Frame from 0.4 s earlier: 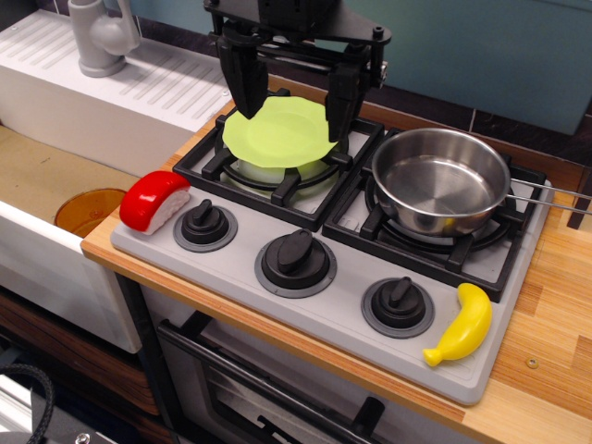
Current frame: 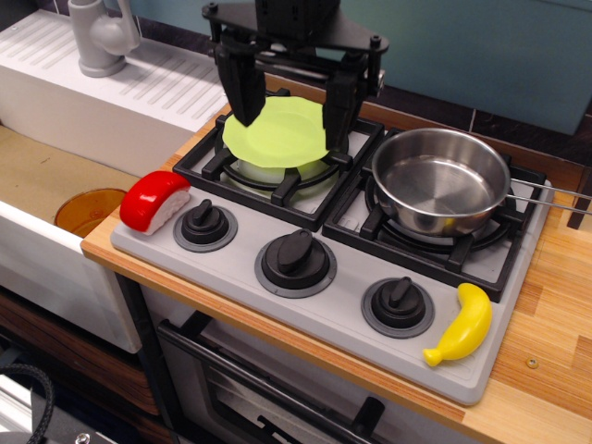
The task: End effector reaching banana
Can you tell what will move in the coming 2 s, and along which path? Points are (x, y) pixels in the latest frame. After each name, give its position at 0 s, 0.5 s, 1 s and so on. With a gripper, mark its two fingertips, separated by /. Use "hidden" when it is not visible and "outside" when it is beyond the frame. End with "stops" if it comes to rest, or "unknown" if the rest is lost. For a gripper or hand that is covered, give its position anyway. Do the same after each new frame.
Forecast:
black robot gripper: (247, 126)/(332, 151) (306, 174)/(402, 197) (364, 243)/(472, 272) (394, 261)/(498, 289) (423, 275)/(521, 302)

